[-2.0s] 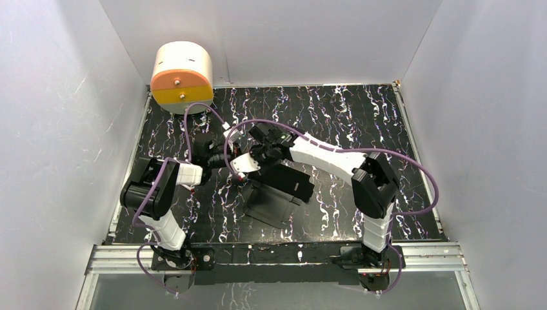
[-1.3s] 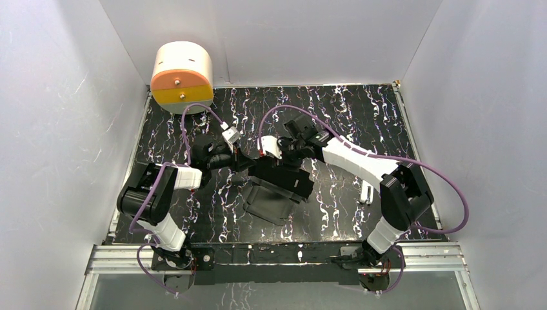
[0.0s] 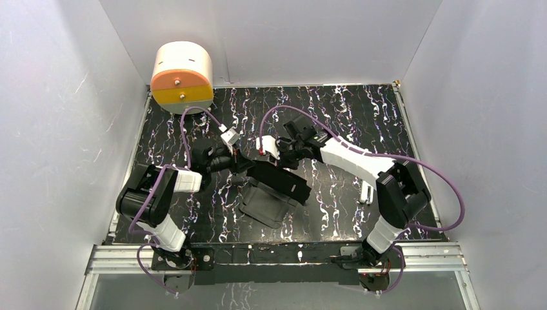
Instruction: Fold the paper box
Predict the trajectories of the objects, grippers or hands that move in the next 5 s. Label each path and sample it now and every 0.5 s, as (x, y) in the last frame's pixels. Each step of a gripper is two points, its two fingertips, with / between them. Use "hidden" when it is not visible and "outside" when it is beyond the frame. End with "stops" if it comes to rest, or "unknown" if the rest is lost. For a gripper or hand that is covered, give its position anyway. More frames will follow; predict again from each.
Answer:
black paper box: (273, 194) (268, 190) (270, 185) (270, 183) (270, 181) (270, 181) (273, 179) (280, 181) (287, 184) stops
robot's left gripper: (255, 162)/(255, 162) (252, 156)/(252, 156) (251, 153)/(251, 153) (251, 151)/(251, 151) (251, 151)/(251, 151) (251, 151)/(251, 151) (252, 151)/(252, 151) (258, 154)/(258, 154) (265, 166)/(265, 166) (266, 170)/(266, 170) (265, 172)/(269, 174)
robot's right gripper: (277, 167)/(277, 167) (272, 162)/(272, 162) (273, 161)/(274, 154) (282, 161)/(285, 148) (278, 159)/(281, 148) (278, 158)/(279, 156) (279, 154)/(279, 154) (283, 149)/(283, 149) (288, 159)/(288, 159) (285, 160)/(285, 160) (282, 163)/(282, 163)

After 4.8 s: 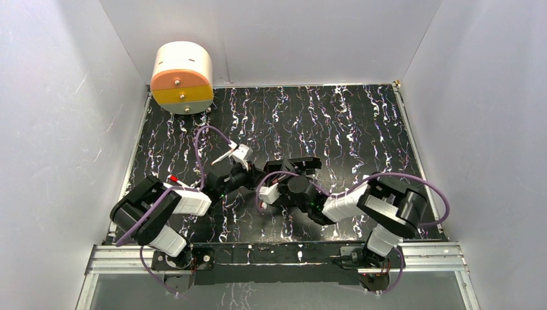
robot's left gripper: (266, 172)/(267, 173) (263, 167)/(268, 171) (241, 150)/(249, 153) (248, 165)/(253, 166) (257, 169)/(260, 171) (258, 168)/(261, 170) (258, 168)/(262, 170) (259, 171)/(263, 174) (266, 175)/(269, 178) (268, 175)/(272, 178) (271, 179)/(275, 183)

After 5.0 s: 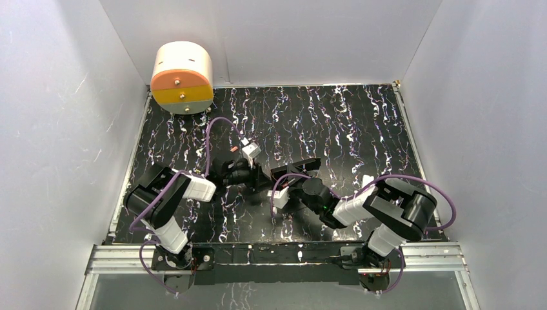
black paper box: (297, 182) (297, 182) (290, 182) (283, 182) stops
robot's left gripper: (271, 180)/(275, 183) (271, 179)/(275, 183) (270, 175)/(275, 178) (265, 168)/(267, 169) (261, 164)/(263, 165) (262, 164)/(263, 165) (264, 165)/(265, 166) stops
robot's right gripper: (288, 166)/(288, 166) (287, 167)/(287, 167) (286, 167)/(286, 167) (280, 167)/(280, 167) (275, 167)/(275, 166) (266, 177)/(269, 164) (273, 149)/(281, 139) (267, 154)/(274, 148) (266, 156)/(270, 153) stops

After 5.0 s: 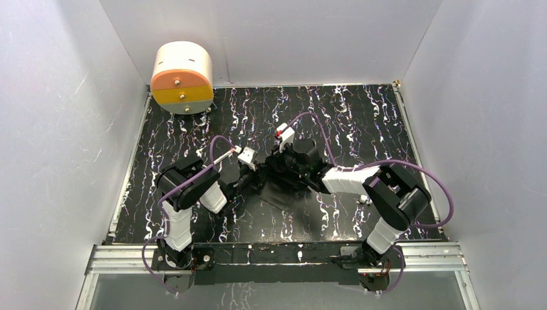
robot's left gripper: (267, 164)/(268, 164) (268, 164)/(269, 165) (268, 164)/(269, 165) (269, 165)/(270, 166) (269, 164)/(270, 165) (270, 160)/(271, 160) (269, 156)/(270, 156) (269, 155)/(270, 155) (268, 158)/(269, 158) (261, 160)/(268, 162) (252, 161)/(262, 165)
robot's right gripper: (267, 159)/(270, 156) (266, 161)/(270, 158) (268, 163)/(275, 156) (277, 159)/(283, 155) (273, 164)/(278, 160) (274, 161)/(279, 158) (274, 159)/(279, 157) (274, 158)/(280, 156) (273, 160)/(278, 158) (275, 166)/(280, 163) (277, 167)/(282, 164)

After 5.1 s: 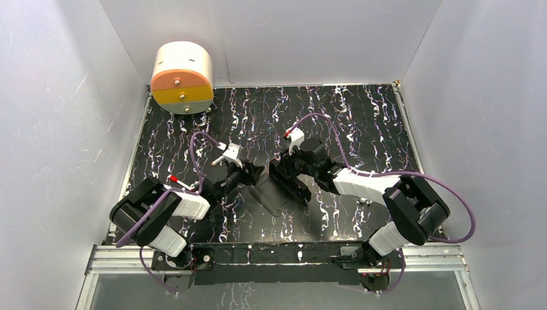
black paper box: (279, 188) (279, 188) (280, 187) (281, 187) (280, 187) (281, 188) (284, 188) (287, 188) stops
robot's left gripper: (254, 162)/(263, 166) (257, 165)/(266, 169) (262, 164)/(267, 167) (266, 167)/(269, 169) (269, 165)/(270, 166) (271, 165)/(272, 165) (267, 166)/(270, 168) (265, 173)/(272, 176) (276, 189)/(285, 190) (290, 184)/(299, 183) (295, 184)/(303, 182)
robot's right gripper: (277, 167)/(282, 164) (275, 157)/(286, 151) (272, 157)/(279, 154) (272, 158)/(277, 157) (270, 162)/(274, 159) (274, 161)/(278, 158) (273, 156)/(282, 150) (295, 162)/(308, 154) (317, 180)/(329, 176) (317, 188)/(328, 185) (313, 186)/(317, 184)

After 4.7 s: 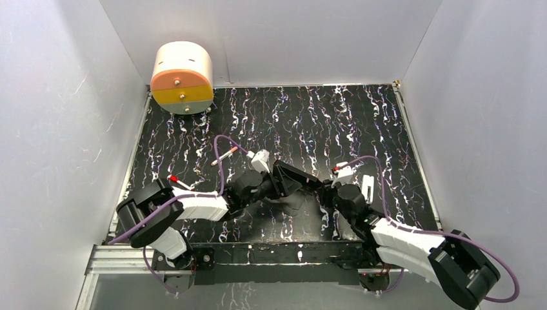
black paper box: (291, 185) (287, 183) (285, 182) (284, 183) (283, 180) (281, 181) (279, 182) (279, 182) (278, 178) stops
robot's left gripper: (292, 185)/(301, 184) (296, 184)/(304, 182) (299, 182)/(306, 180) (301, 178)/(305, 177) (300, 179)/(300, 179) (297, 180)/(297, 180) (296, 178)/(296, 178) (296, 178)/(296, 178) (286, 184)/(289, 187) (281, 185)/(291, 198) (286, 186)/(295, 200)
robot's right gripper: (317, 189)/(325, 187) (310, 186)/(311, 186) (307, 187)/(308, 187) (305, 189)/(306, 189) (306, 189)/(307, 189) (304, 191)/(305, 190) (300, 188)/(306, 186) (300, 188)/(306, 185) (298, 182)/(299, 181) stops

